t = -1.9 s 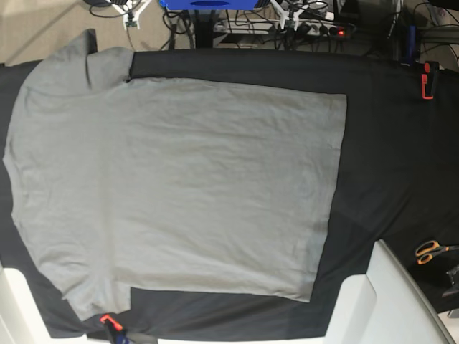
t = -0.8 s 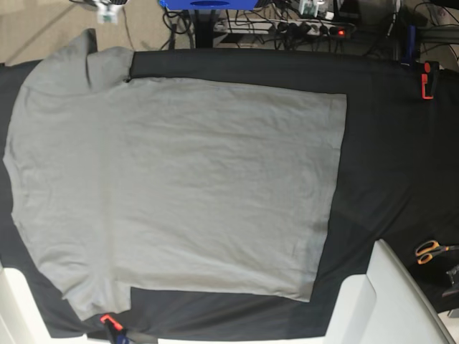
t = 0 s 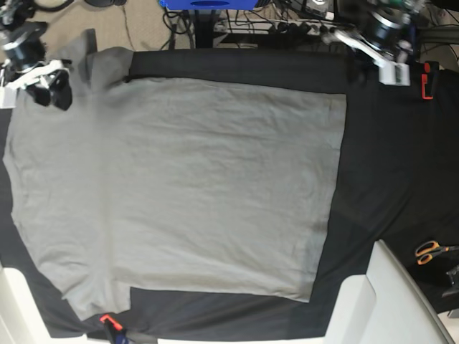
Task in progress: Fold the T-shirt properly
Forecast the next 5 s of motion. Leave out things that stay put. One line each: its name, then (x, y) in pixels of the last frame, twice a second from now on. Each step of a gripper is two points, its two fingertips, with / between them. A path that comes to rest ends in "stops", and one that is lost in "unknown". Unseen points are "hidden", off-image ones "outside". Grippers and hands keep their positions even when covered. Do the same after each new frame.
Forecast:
robot's left gripper: (354, 82)/(350, 82) (381, 93)/(373, 93) (382, 90)/(374, 90) (378, 92)/(362, 95) (358, 91)/(334, 99) (341, 105)/(317, 114) (320, 104)/(316, 105) (325, 102)/(322, 103) (347, 95)/(331, 109) (335, 85)/(324, 100) (329, 93)/(318, 109)
robot's right gripper: (62, 110)/(46, 106) (28, 96)/(14, 81) (51, 92)/(35, 78) (54, 74)/(54, 74) stops

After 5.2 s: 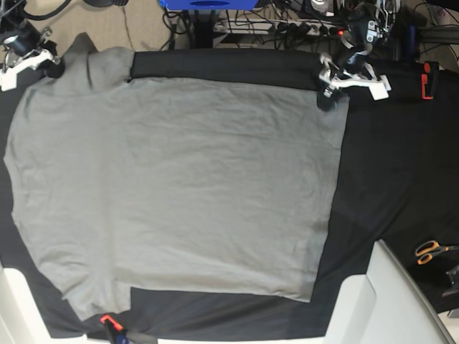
grey T-shirt: (166, 180) (166, 180) (165, 180) (164, 189) (162, 204) (163, 209) (161, 215) (161, 217) (164, 219) stops
robot's left gripper: (323, 93)/(319, 99) (319, 96)/(318, 96) (324, 99)/(323, 99) (314, 133)/(313, 133) (305, 148)/(304, 148) (309, 168)/(308, 168) (312, 177)/(311, 177) (313, 187)/(312, 188) (327, 199)/(320, 202) (372, 191)/(359, 207) (353, 122)/(338, 132)
robot's right gripper: (55, 76)/(55, 76) (56, 77)/(55, 77) (48, 100)/(47, 99) (37, 137)/(36, 137) (30, 162)/(30, 162) (48, 186)/(47, 186) (52, 201)/(52, 200) (48, 213)/(48, 213) (50, 221)/(35, 211) (21, 161)/(11, 144) (20, 171)/(19, 152)

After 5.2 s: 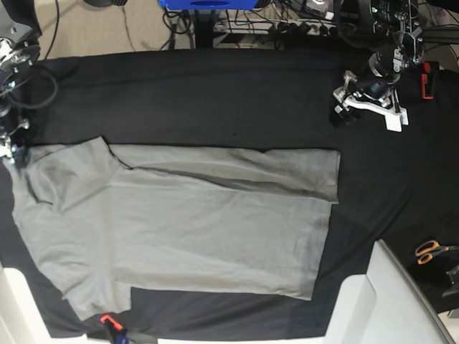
grey T-shirt: (166, 219) (165, 220) (165, 220) (165, 219) (166, 215) (169, 204) (170, 183) (170, 167) (171, 158) (172, 154) (175, 151)
robot's left gripper: (351, 114)/(335, 125) (335, 136)/(322, 150) (333, 158)/(321, 173) (324, 169)/(315, 180) (319, 164)/(319, 165) (329, 154)/(328, 155) (331, 119)/(330, 119) (329, 91)/(328, 91) (329, 82)/(328, 82) (328, 72)/(327, 73) (375, 63)/(357, 80)
robot's right gripper: (19, 166)/(19, 157) (24, 161)/(24, 160) (24, 159)/(24, 158) (24, 159)/(24, 158) (26, 158)/(25, 157) (13, 153)/(13, 152) (8, 143)/(7, 142) (12, 116)/(12, 115) (12, 110)/(12, 110) (12, 110)/(12, 109) (15, 121)/(5, 105)

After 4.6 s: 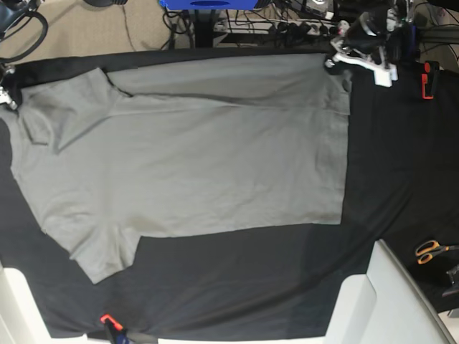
robot's left gripper: (334, 69)/(333, 70) (380, 60)/(362, 78) (427, 89)/(415, 101) (373, 100)/(372, 100) (373, 95)/(372, 95) (371, 87)/(371, 88) (372, 96)/(372, 96) stops
robot's right gripper: (13, 110)/(12, 109) (7, 122)/outside (27, 133)/(16, 130) (64, 107)/(63, 107) (88, 117)/(88, 117) (90, 156)/(90, 155) (89, 119)/(88, 119) (102, 124)/(102, 124) (75, 150)/(74, 150) (101, 110)/(100, 110) (97, 146)/(97, 146)

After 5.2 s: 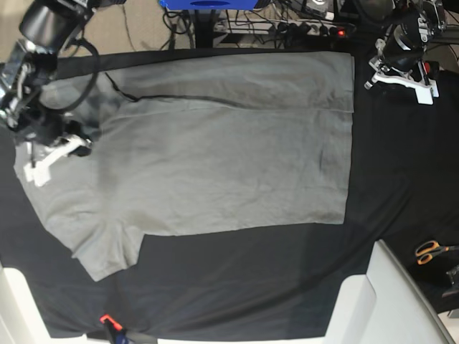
robot's left gripper: (373, 95)/(373, 95) (374, 99)/(373, 99) (372, 93)/(372, 93) (373, 99)/(373, 100) (373, 99)/(372, 99) (373, 99)/(372, 99) (421, 137)/(400, 147) (410, 117)/(380, 124) stops
robot's right gripper: (86, 154)/(86, 154) (109, 110)/(108, 110) (123, 137)/(123, 137) (60, 129)/(59, 129) (66, 139)/(66, 139) (34, 161)/(34, 160) (24, 218)/(9, 208) (34, 199)/(16, 188) (26, 192)/(25, 192) (22, 194)/(21, 194) (13, 165)/(12, 164)

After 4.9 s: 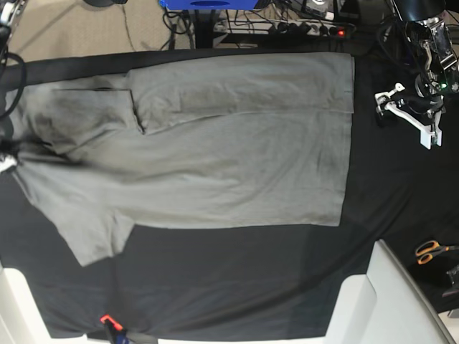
grey T-shirt: (174, 147) (175, 145) (175, 145) (175, 145) (175, 145) (175, 145) (175, 145) (175, 145) (175, 144) (176, 140) (177, 137)
robot's left gripper: (410, 118)/(380, 125) (410, 118)/(380, 125) (411, 116)/(381, 122) (412, 118)/(382, 124) (412, 118)/(381, 125) (390, 187)/(359, 192) (359, 184)/(330, 193) (334, 183)/(317, 186) (332, 172)/(332, 173) (347, 154)/(346, 154) (384, 162)/(349, 172)
robot's right gripper: (12, 173)/(11, 172) (24, 180)/(4, 170) (50, 224)/(27, 213) (65, 216)/(41, 207) (56, 211)/(56, 211) (59, 214)/(58, 214) (60, 221)/(59, 221) (61, 219)/(60, 219) (61, 213)/(60, 213) stops

